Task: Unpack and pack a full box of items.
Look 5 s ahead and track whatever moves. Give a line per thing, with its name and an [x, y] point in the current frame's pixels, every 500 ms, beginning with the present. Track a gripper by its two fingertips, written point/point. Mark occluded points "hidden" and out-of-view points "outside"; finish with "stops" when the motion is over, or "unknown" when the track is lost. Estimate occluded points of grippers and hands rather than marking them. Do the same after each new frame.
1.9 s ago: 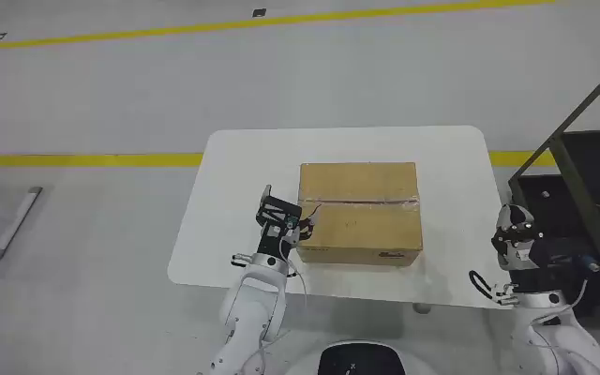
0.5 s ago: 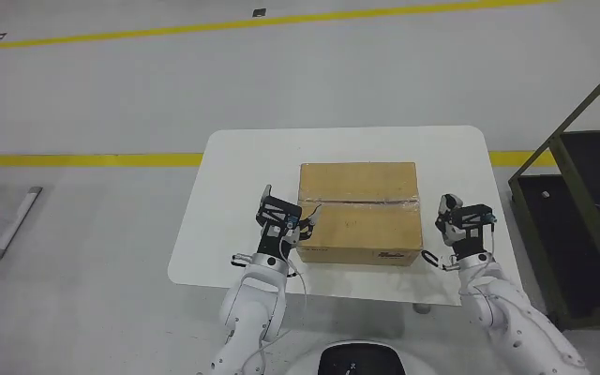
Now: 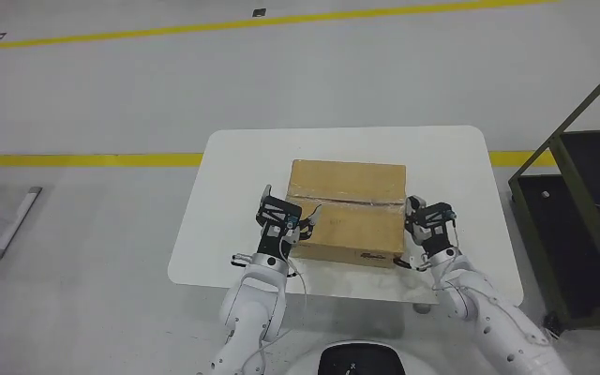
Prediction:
robot's left gripper: [264, 187]/[324, 209] [332, 188]/[380, 229] [334, 188]/[381, 229] [373, 182]/[413, 229] [363, 178]/[397, 221] [367, 184]/[398, 231] [366, 178]/[390, 212] [377, 188]/[379, 190] [366, 177]/[387, 202] [371, 175]/[397, 207] [366, 165]/[399, 202]
robot's right gripper: [405, 197]/[406, 197] [467, 206]/[467, 206] [481, 215]/[481, 215] [482, 214]/[483, 214] [485, 216]/[486, 216] [484, 214]/[485, 214] [489, 213]/[490, 213] [485, 214]/[486, 214] [484, 215]/[484, 215] [486, 218]/[487, 218] [490, 218]/[491, 218]

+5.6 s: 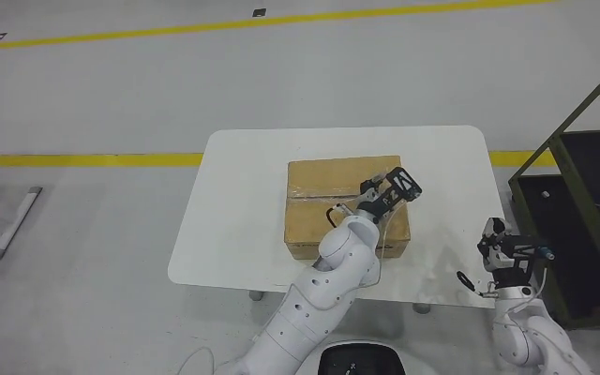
brown cardboard box: [347, 207] [347, 207] [347, 207] [347, 207] [343, 207] [328, 205] [328, 205] [328, 205] [328, 205] [331, 204] [337, 202]
clear packing tape strip: [346, 194] [345, 193] [336, 188] [301, 181] [252, 178] [228, 180] [220, 185] [240, 194] [257, 203] [261, 206] [264, 205]
robot's left gripper: [378, 172]/[393, 189] [384, 180]/[384, 180] [366, 157]/[367, 157] [299, 127]/[300, 128] [208, 131]/[209, 131] [165, 139]/[213, 152] [123, 151]/[191, 163] [152, 156]/[218, 171] [217, 182]/[245, 197] [251, 214]/[251, 214] [278, 220]/[278, 221]
robot's right gripper: [488, 217]/[489, 217] [490, 219]/[491, 219] [491, 197]/[492, 197] [455, 179]/[456, 179] [432, 180]/[432, 180] [437, 184]/[437, 184] [437, 189]/[437, 188] [395, 190]/[395, 190] [429, 194]/[429, 194] [417, 200]/[417, 200] [401, 208]/[402, 208]

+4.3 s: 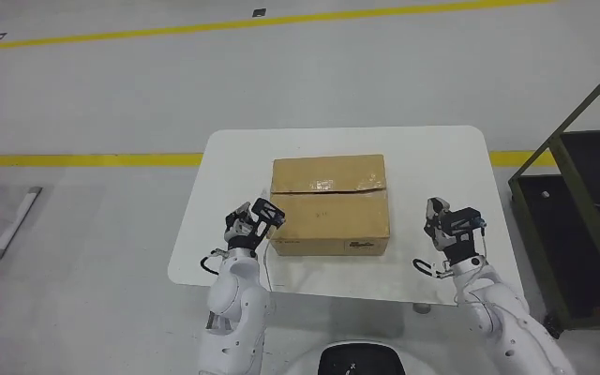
brown cardboard box: [328, 205] [335, 203] [340, 202] [344, 203] [354, 210] [365, 219] [367, 222] [367, 223] [367, 223] [367, 223] [367, 217]
clear packing tape strip: [260, 206] [263, 206] [265, 205] [268, 205] [274, 210] [280, 213] stops
robot's left gripper: [243, 205]/[244, 205] [267, 217]/[267, 217] [280, 222]/[280, 222] [282, 222]/[282, 222] [298, 224]/[298, 225] [288, 208]/[308, 227] [257, 195]/[298, 228] [278, 184]/[324, 222] [347, 183]/[380, 231] [350, 173]/[374, 218] [347, 148]/[371, 191]
robot's right gripper: [427, 199]/[427, 199] [406, 203]/[406, 202] [411, 207]/[412, 207] [412, 194]/[413, 194] [405, 217]/[405, 217] [417, 240]/[417, 239] [425, 238]/[438, 232] [465, 218]/[484, 214] [477, 220]/[486, 218] [481, 222]/[491, 220] [479, 218]/[487, 217]

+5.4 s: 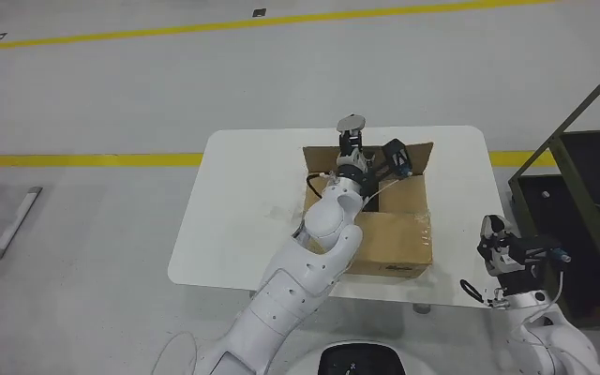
robot's left gripper: [352, 114]/[372, 157] [351, 110]/[364, 151] [356, 114]/[368, 156] [344, 113]/[368, 157] [297, 160]/[338, 204] [289, 170]/[332, 211] stops
robot's right gripper: [483, 215]/[484, 214] [485, 215]/[486, 215] [488, 212]/[488, 212] [484, 203]/[485, 203] [460, 213]/[460, 212] [469, 192]/[470, 192] [434, 213]/[434, 213] [434, 201]/[438, 198] [410, 210]/[417, 205] [409, 228]/[414, 217] [407, 259]/[408, 235]

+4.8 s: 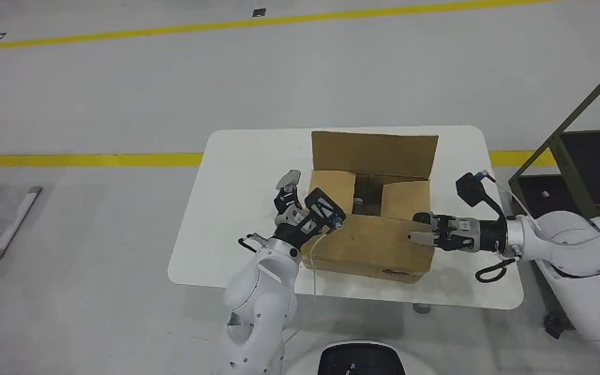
brown cardboard box: [370, 208] [370, 209] [370, 209] [370, 210] [369, 216] [367, 224] stops
robot's left gripper: [289, 170]/[332, 211] [293, 171]/[334, 215] [298, 176]/[332, 224] [296, 180]/[331, 228] [291, 176]/[328, 223] [298, 176]/[334, 223] [306, 177]/[340, 225] [337, 184]/[358, 232] [324, 181]/[342, 219] [332, 191]/[332, 192] [312, 186]/[323, 195]
robot's right gripper: [409, 240]/[411, 224] [413, 284]/[408, 246] [461, 264]/[437, 210] [413, 236]/[410, 219] [387, 272]/[387, 272] [379, 273]/[379, 272] [433, 203]/[433, 202] [431, 213]/[431, 213] [423, 214]/[423, 214] [421, 211]/[421, 211] [447, 195]/[447, 195]

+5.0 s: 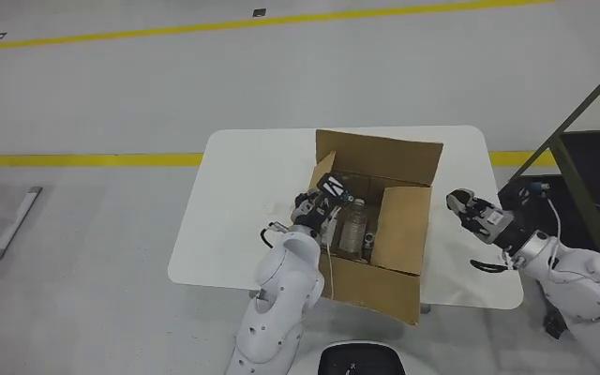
brown cardboard box: [364, 223] [359, 222] [356, 222] [352, 221] [349, 218] [351, 218] [351, 218] [351, 218] [351, 218] [351, 218] [360, 223]
white spray bottle: [328, 228] [328, 228] [328, 228] [324, 227] [317, 227] [317, 227] [315, 226] [315, 226] [315, 226] [315, 226] [323, 230]
robot's left gripper: [316, 188]/[324, 194] [260, 165]/[302, 198] [242, 173]/[282, 204] [232, 179]/[275, 208] [228, 169]/[277, 198] [331, 182]/[378, 230] [348, 197]/[391, 243] [353, 213]/[400, 241] [359, 232]/[400, 235] [368, 239]/[407, 240] [384, 238]/[421, 247]
robot's right gripper: [444, 196]/[445, 196] [451, 203]/[451, 203] [438, 208]/[438, 208] [421, 200]/[421, 200] [427, 188]/[427, 188] [451, 198]/[452, 198] [443, 215]/[443, 215] [435, 218]/[435, 218] [428, 223]/[428, 223] [421, 225]/[421, 225] [430, 215]/[439, 209]

